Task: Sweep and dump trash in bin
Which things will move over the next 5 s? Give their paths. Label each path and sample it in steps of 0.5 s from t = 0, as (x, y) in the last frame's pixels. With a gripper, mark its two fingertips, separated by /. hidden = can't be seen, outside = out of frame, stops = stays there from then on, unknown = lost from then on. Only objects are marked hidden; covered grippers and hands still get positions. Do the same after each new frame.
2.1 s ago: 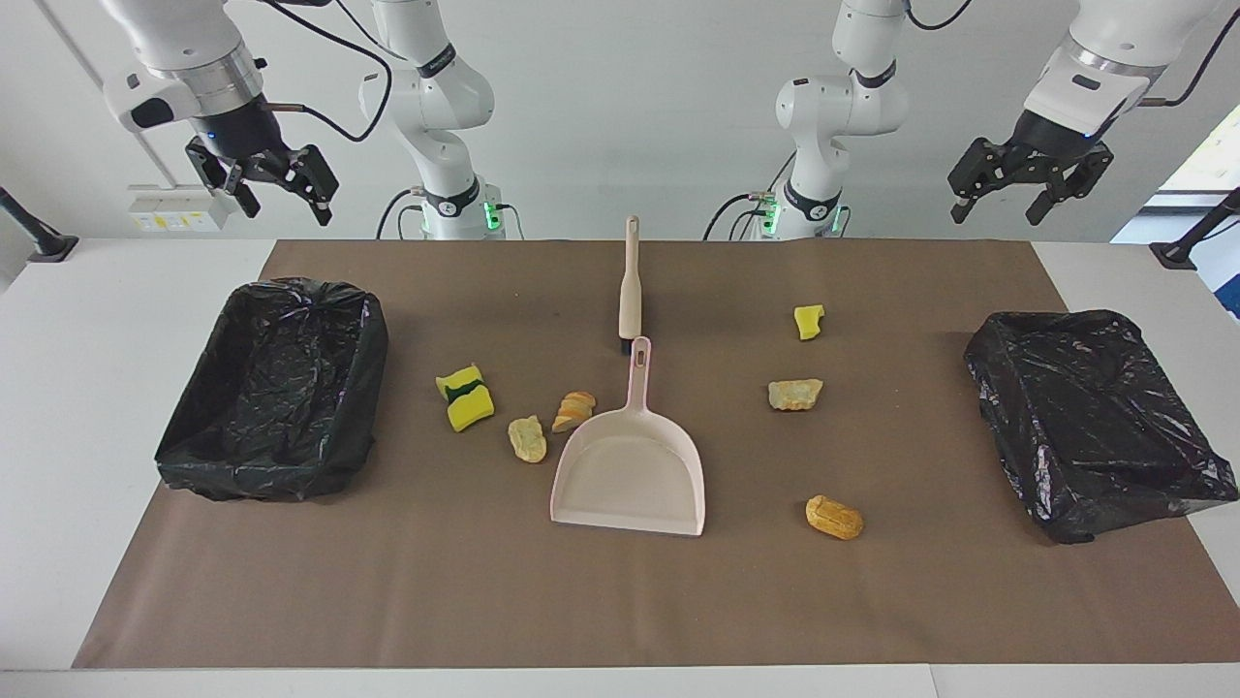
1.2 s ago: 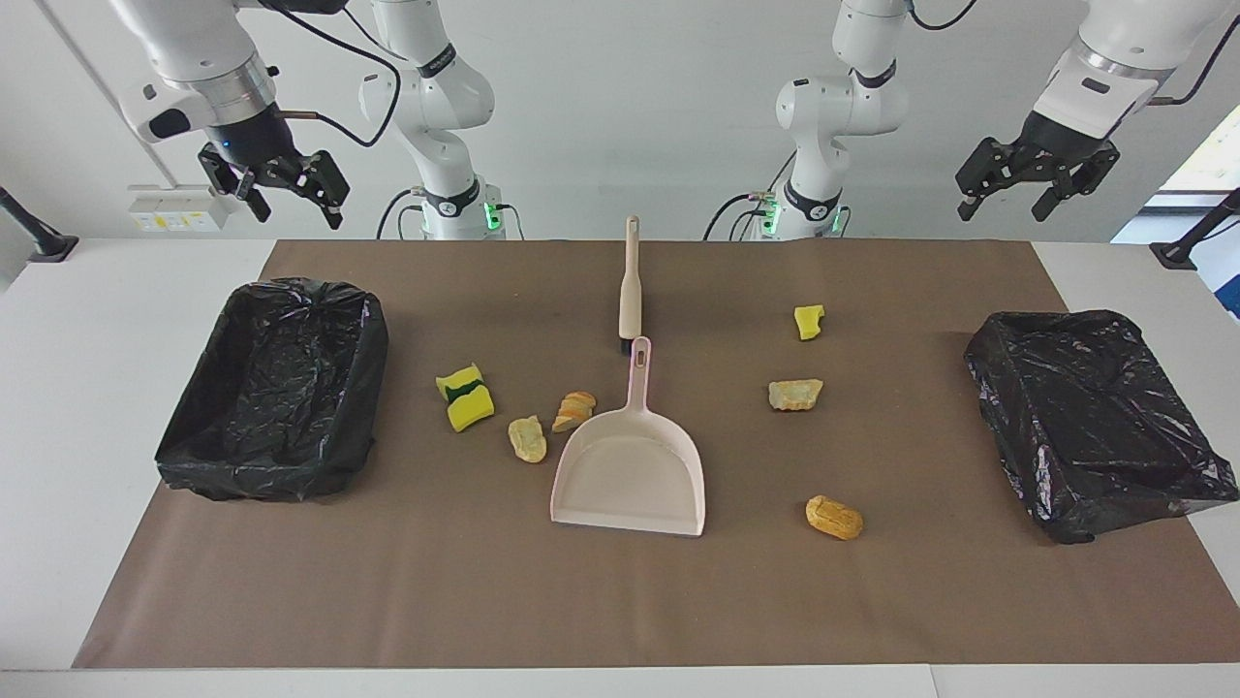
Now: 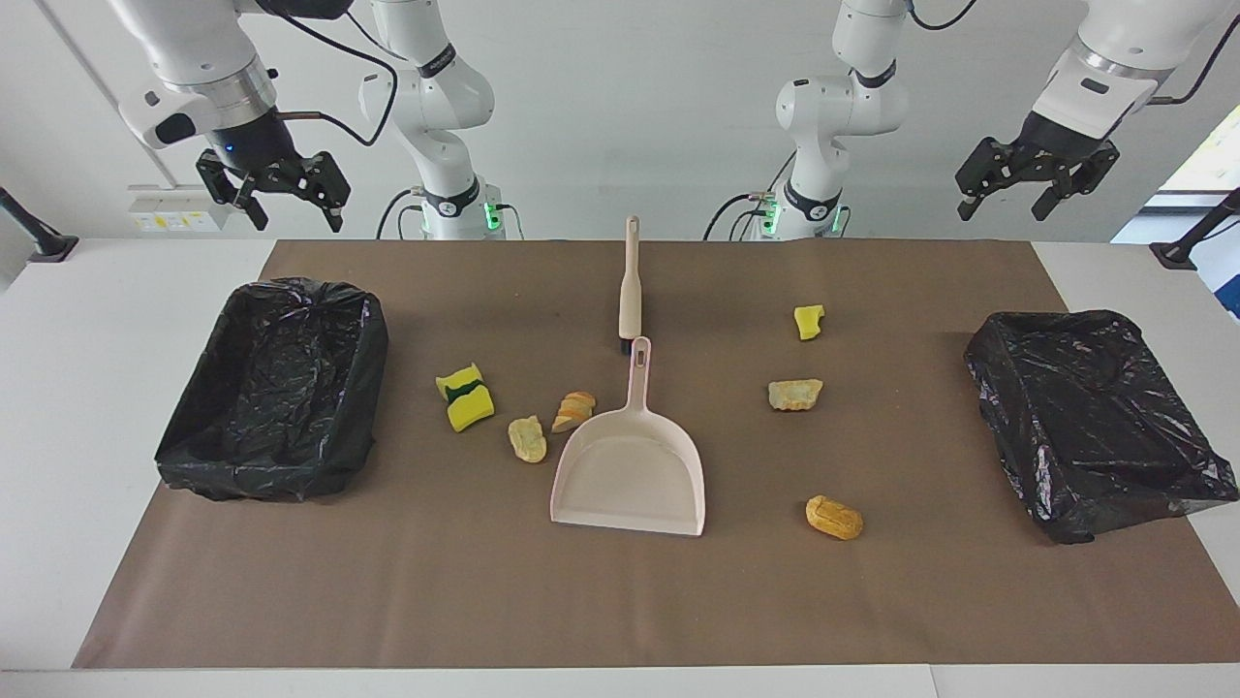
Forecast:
beige hand brush: (630, 291) (630, 291) (630, 291) (630, 291) (630, 291) (630, 291) (630, 291) (630, 291) (631, 291) (671, 294) (785, 276)
robot's left gripper: (968, 214)/(1037, 214) (968, 214)/(1037, 214) (968, 214)/(1037, 213) (965, 213)/(1034, 213) (853, 210)/(917, 217) (728, 204)/(780, 216) (643, 201)/(690, 211) (612, 236)/(656, 242) (626, 242)/(643, 244) (660, 240)/(673, 239) (753, 213)/(766, 208)
robot's right gripper: (266, 226)/(335, 228) (267, 226)/(335, 228) (268, 226)/(337, 228) (375, 273)/(443, 276) (491, 372)/(553, 380) (513, 392)/(573, 399) (516, 394)/(576, 400) (516, 395)/(576, 401) (517, 395)/(577, 402) (518, 395)/(577, 401) (571, 385)/(628, 392)

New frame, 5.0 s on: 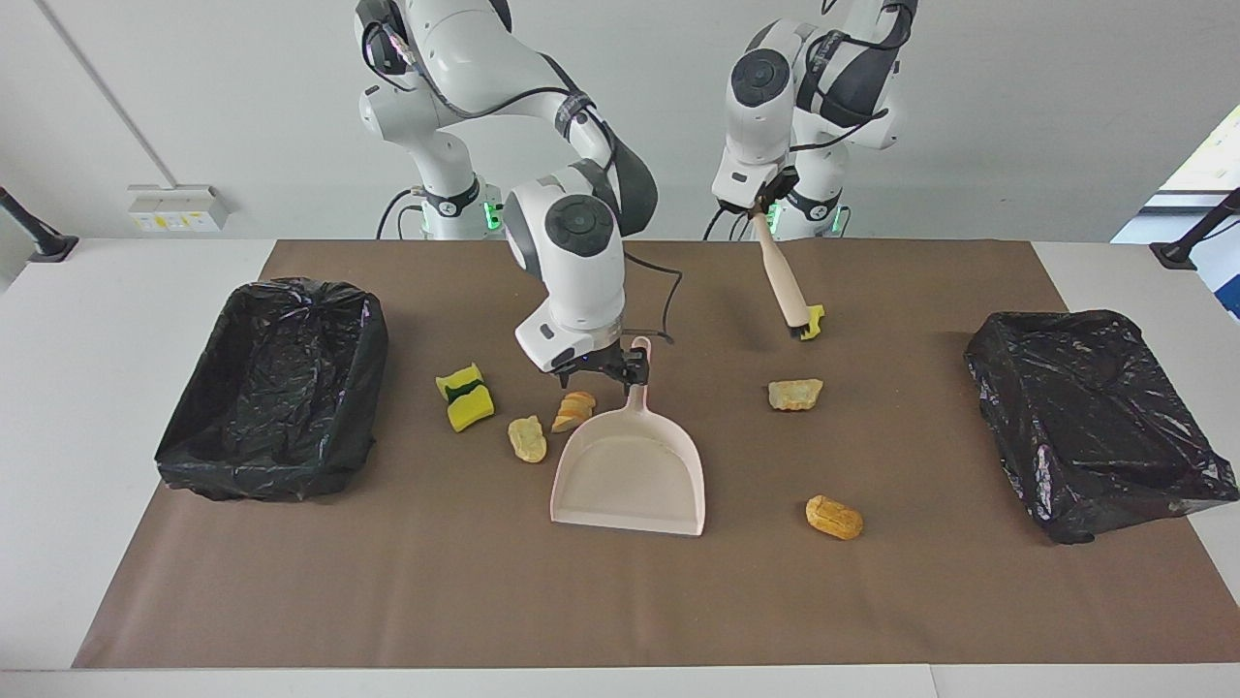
pink dustpan: (630, 461) (630, 461) (630, 461) (631, 461) (634, 458) (622, 442) (630, 412) (653, 382) (663, 368) stops
beige hand brush: (783, 277) (834, 252) (814, 280) (807, 317) (804, 349) (814, 357) (811, 353) (804, 354) (784, 356) (743, 342) (716, 318)
small yellow sponge piece: (808, 320) (808, 320) (805, 325) (791, 346) (778, 374) (779, 378) (777, 376) (774, 375) (758, 375) (726, 368) (708, 358)
large croissant piece: (794, 394) (794, 394) (794, 394) (792, 396) (787, 405) (789, 405) (785, 402) (778, 403) (758, 403) (722, 395) (700, 387)
robot's left gripper: (750, 216)/(763, 211) (774, 213)/(783, 204) (758, 243)/(766, 234) (756, 277)/(765, 270) (766, 293)/(778, 288) (792, 296)/(805, 293) (787, 292)/(800, 289) (782, 293)/(795, 291) (770, 299)/(784, 298) (727, 284)/(740, 284) (706, 254)/(720, 256)
robot's right gripper: (568, 384)/(625, 392) (610, 379)/(663, 384) (608, 366)/(658, 369) (628, 376)/(651, 377) (629, 373)/(647, 372) (555, 354)/(574, 347) (547, 354)/(561, 342) (568, 336)/(576, 322) (584, 334)/(590, 320) stops

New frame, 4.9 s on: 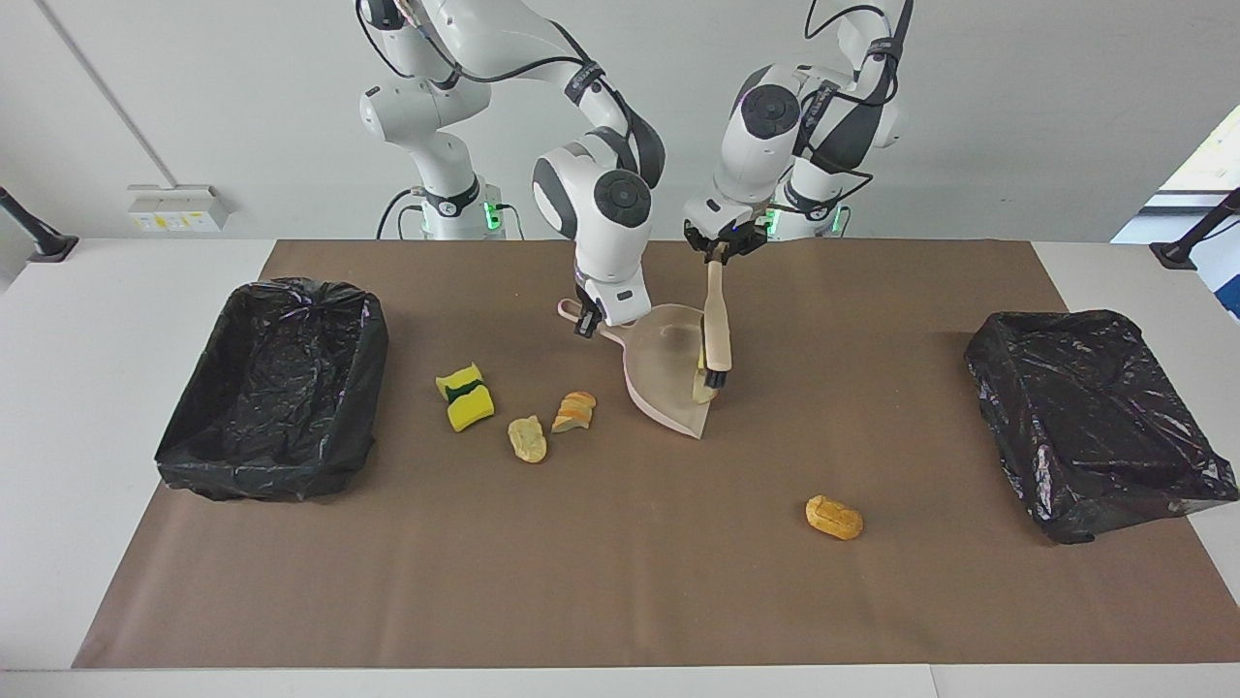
pink dustpan: (668, 363) (670, 363) (672, 363) (672, 363) (672, 363) (674, 366) (674, 366) (672, 366) (670, 369) (669, 372) (640, 376)
beige hand brush: (717, 320) (713, 308) (762, 335) (842, 398) (879, 471) (874, 497) (822, 460) (772, 396) (732, 350) (749, 320) (777, 308)
small yellow sponge piece: (709, 359) (703, 353) (703, 353) (703, 353) (703, 353) (705, 354) (705, 355) (703, 356) (701, 358) (701, 360) (675, 365)
large croissant piece: (705, 388) (678, 386) (678, 386) (678, 386) (678, 386) (681, 387) (682, 388) (680, 388) (677, 389) (676, 391) (644, 395)
golden bread roll: (833, 518) (833, 518) (833, 518) (833, 518) (833, 518) (833, 518) (775, 476) (715, 434) (691, 420) (687, 420) (648, 427)
robot's left gripper: (707, 260)/(721, 262) (705, 246)/(719, 248) (749, 269)/(763, 271) (843, 324)/(859, 327) (890, 398)/(907, 402) (894, 430)/(910, 436) (851, 397)/(865, 405) (799, 347)/(811, 356) (771, 294)/(782, 303) (781, 258)/(793, 264) (784, 248)/(799, 248)
robot's right gripper: (588, 332)/(594, 318) (590, 332)/(596, 318) (590, 332)/(597, 318) (591, 332)/(597, 318) (591, 333)/(597, 318) (591, 333)/(598, 319) (593, 335)/(599, 320) (590, 335)/(597, 320) (590, 340)/(596, 326) (590, 340)/(596, 326) (561, 334)/(570, 320)

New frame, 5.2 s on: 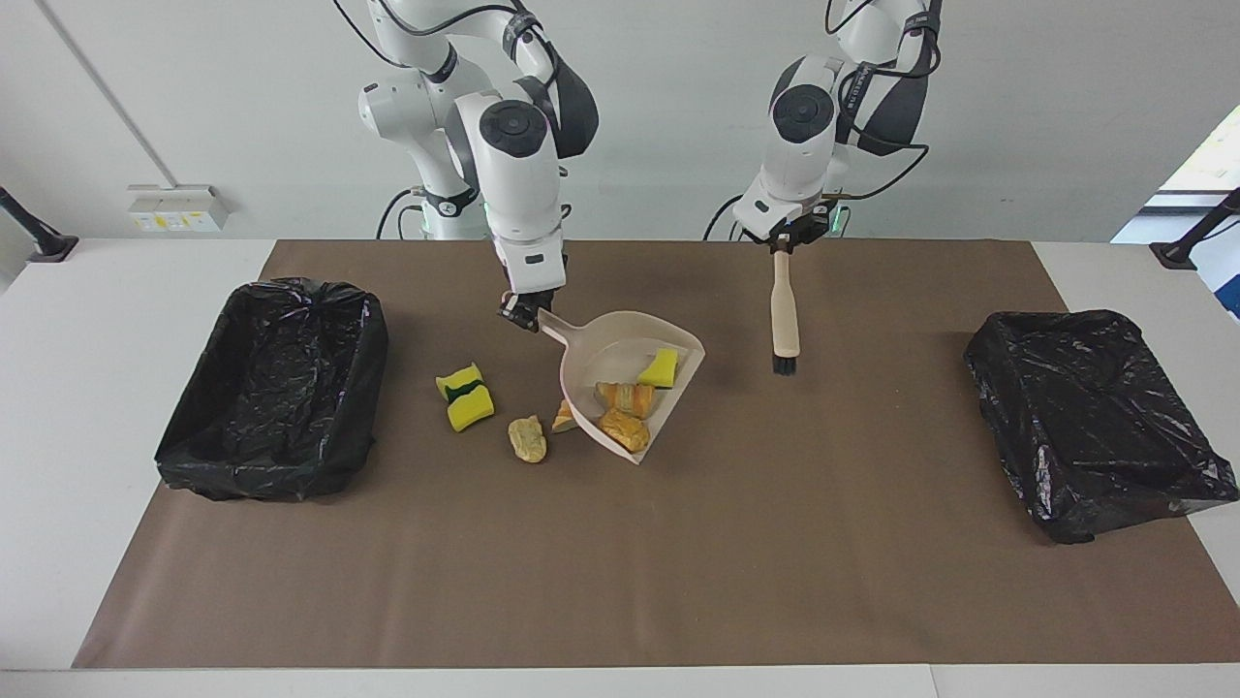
pink dustpan: (622, 378) (528, 397) (408, 396) (261, 371) (188, 350) (169, 341) (163, 337) (157, 330) (188, 345) (273, 382) (375, 413)
beige hand brush: (783, 306) (722, 280) (666, 254) (652, 252) stops
small yellow sponge piece: (659, 368) (570, 383) (452, 381) (306, 355) (236, 335) (231, 334) (247, 346) (256, 356) (256, 357) hidden (256, 357)
large croissant piece: (624, 397) (528, 419) (406, 419) (260, 393) (194, 371) (212, 371) (242, 379) (245, 385) (244, 388) hidden (244, 388)
golden bread roll: (624, 430) (521, 452) (388, 454) (234, 426) (176, 403) (206, 403) (264, 400) (290, 394) stops
robot's left gripper: (773, 251)/(788, 251) (720, 226)/(733, 227) (657, 198)/(669, 199) (647, 203)/(659, 203) (644, 205)/(656, 206) (642, 207)/(659, 208) (629, 215)/(673, 217) (667, 230)/(718, 232) (722, 241)/(778, 243) (779, 248)/(839, 251) (820, 243)/(883, 248)
robot's right gripper: (532, 329)/(544, 315) (448, 343)/(461, 329) (313, 350)/(329, 335) (161, 316)/(180, 301) (56, 289)/(75, 274) (42, 301)/(56, 284) (32, 296)/(42, 277) (6, 278)/(19, 260) (47, 272)/(67, 257) (179, 303)/(202, 292) (321, 318)/(345, 311)

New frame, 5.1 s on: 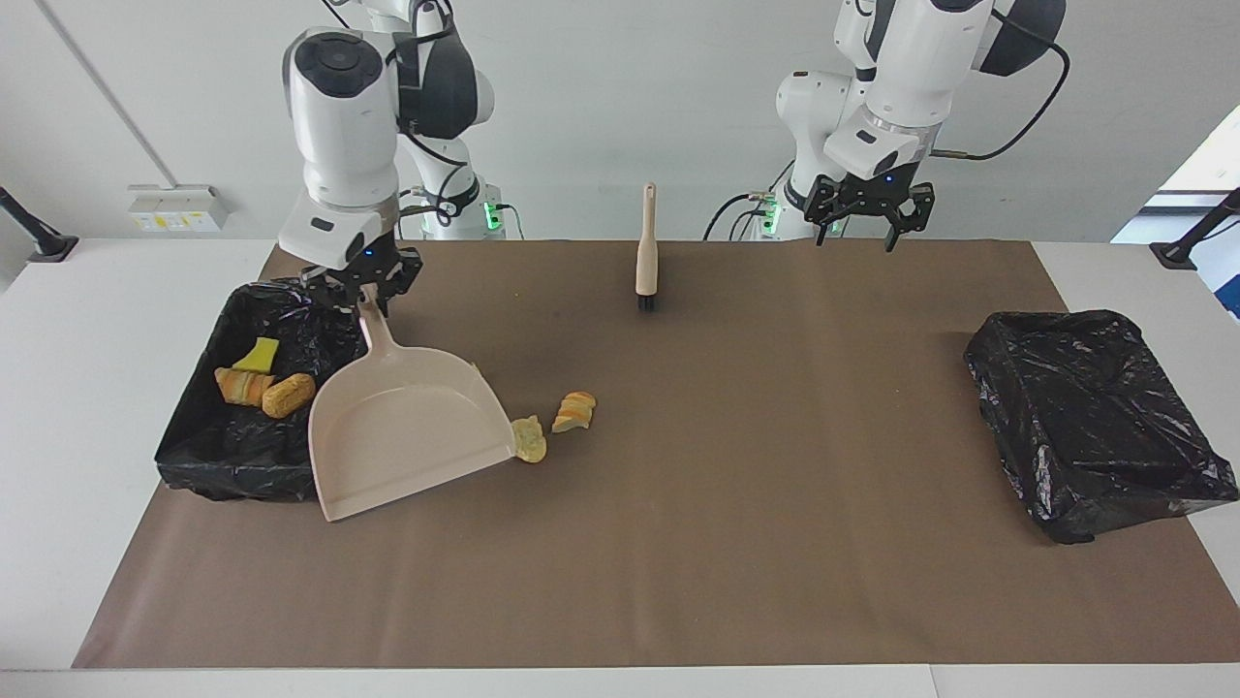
pink dustpan: (401, 421) (520, 442) (594, 459) (651, 472) (662, 473) (670, 467) stops
robot's left gripper: (823, 242)/(887, 247) (830, 236)/(896, 242) (835, 240)/(901, 246) (838, 241)/(904, 246) (839, 240)/(905, 246) (844, 241)/(910, 246) (844, 241)/(910, 246) (844, 241)/(910, 246) (851, 225)/(920, 231) (856, 225)/(927, 230) (842, 228)/(912, 235)
robot's right gripper: (362, 319)/(385, 314) (504, 337)/(525, 335) (608, 345)/(628, 346) (654, 379)/(673, 381) (660, 381)/(678, 381) (651, 385)/(681, 384) (612, 382)/(668, 383) (575, 294)/(633, 295) (599, 221)/(648, 224) (617, 208)/(662, 212) (629, 216)/(671, 221)

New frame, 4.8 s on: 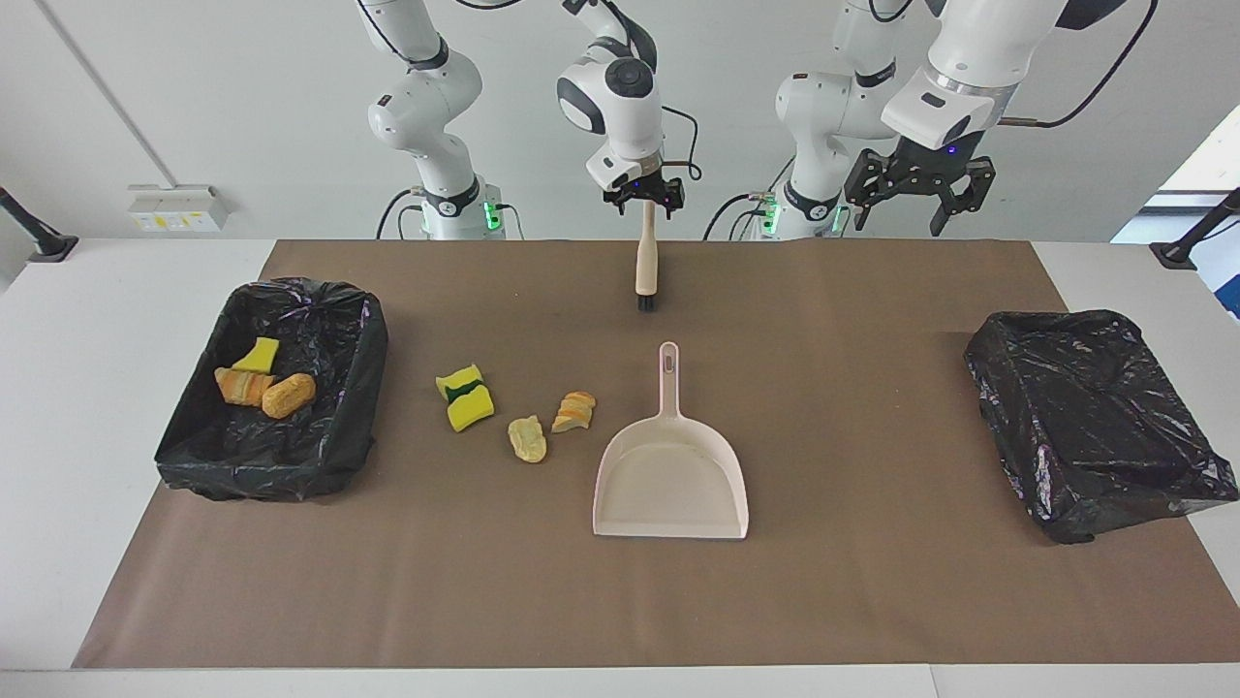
pink dustpan: (670, 467) (670, 467) (670, 467) (670, 467) (670, 467) (672, 467) (689, 430) (678, 396) (676, 377) stops
beige hand brush: (647, 252) (647, 252) (639, 254) (610, 255) (508, 278) (425, 333) (445, 368) (498, 384) (513, 382) (480, 401) (541, 396)
yellow-green sponge piece: (459, 382) (459, 382) (459, 382) (459, 382) (459, 382) (459, 382) (472, 382) (518, 384) (548, 384) (547, 381) (560, 372)
yellow-green sponge piece: (471, 407) (471, 407) (471, 407) (471, 407) (471, 407) (471, 407) (484, 405) (537, 398) (567, 401) (567, 401) (585, 386)
pale bread slice: (527, 438) (527, 438) (527, 438) (527, 438) (527, 438) (527, 438) (527, 438) (532, 439) (547, 443) (544, 439) (572, 425)
small croissant piece: (573, 411) (573, 411) (573, 411) (573, 411) (573, 411) (573, 411) (573, 411) (577, 411) (591, 413) (592, 413) (606, 403)
robot's left gripper: (862, 226)/(932, 231) (760, 269)/(826, 278) (679, 350)/(737, 356) (657, 383)/(710, 388) (653, 397)/(689, 400) (678, 394)/(696, 398) (727, 358)/(742, 368) (733, 345)/(742, 359) (730, 331)/(738, 344) stops
robot's right gripper: (625, 212)/(668, 216) (631, 219)/(668, 224) (644, 224)/(655, 225) (617, 212)/(629, 214) (515, 236)/(528, 238) (423, 288)/(437, 291) (439, 323)/(453, 325) (503, 334)/(517, 334) (501, 332)/(515, 332) (463, 353)/(478, 353) (524, 347)/(537, 345)

